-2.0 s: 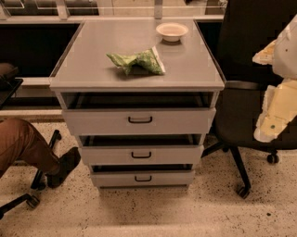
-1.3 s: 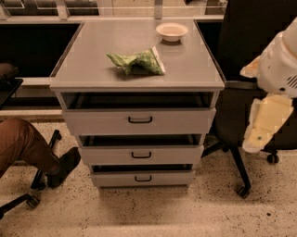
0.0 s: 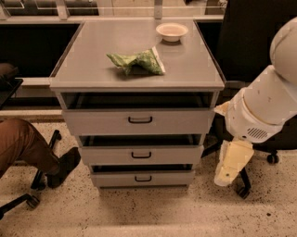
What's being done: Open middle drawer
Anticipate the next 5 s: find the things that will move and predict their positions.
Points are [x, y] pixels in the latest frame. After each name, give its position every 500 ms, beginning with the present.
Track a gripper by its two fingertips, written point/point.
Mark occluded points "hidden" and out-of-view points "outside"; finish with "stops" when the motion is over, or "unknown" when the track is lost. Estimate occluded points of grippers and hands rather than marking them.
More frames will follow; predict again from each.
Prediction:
robot gripper: [215, 110]/[221, 183] [200, 136]/[204, 202] [185, 164]/[187, 224] [181, 165]/[184, 224] [172, 168]/[174, 226] [167, 169]/[170, 225] [161, 168]/[163, 222] [152, 159]/[151, 208] [149, 152]/[147, 199] [150, 148]/[146, 194] [152, 144]/[146, 189]

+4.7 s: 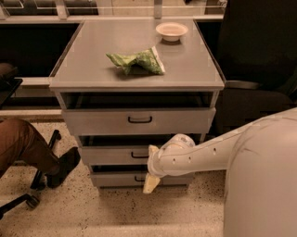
gray drawer with black handle: [141, 148] [141, 148] [141, 148] [141, 148] [141, 148] [141, 149] [141, 150] [141, 151] [141, 153] stops
robot gripper: [150, 146]/[146, 192] [153, 143]/[146, 187] [155, 140]/[146, 183] [149, 141]/[140, 181] [144, 140]/[136, 179] [142, 139]/[133, 178] [140, 144]/[133, 184] [138, 146]/[132, 187] [138, 148]/[134, 190] [138, 150]/[136, 193] [138, 152]/[137, 195]

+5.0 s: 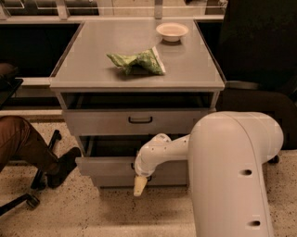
gray drawer with black handle: [141, 155] [141, 156] [141, 159] [141, 162] [141, 164] [141, 166] [141, 171] [141, 175] [141, 175] [141, 177] [141, 180]
robot gripper: [138, 152]/[137, 195] [139, 155]/[139, 198] [140, 160]/[141, 204] [140, 166]/[144, 210] [141, 168]/[145, 212] [142, 171]/[147, 216] [143, 180]/[151, 225] [144, 186]/[153, 231] [143, 188]/[155, 233] [144, 194]/[159, 235] [147, 199]/[165, 235]

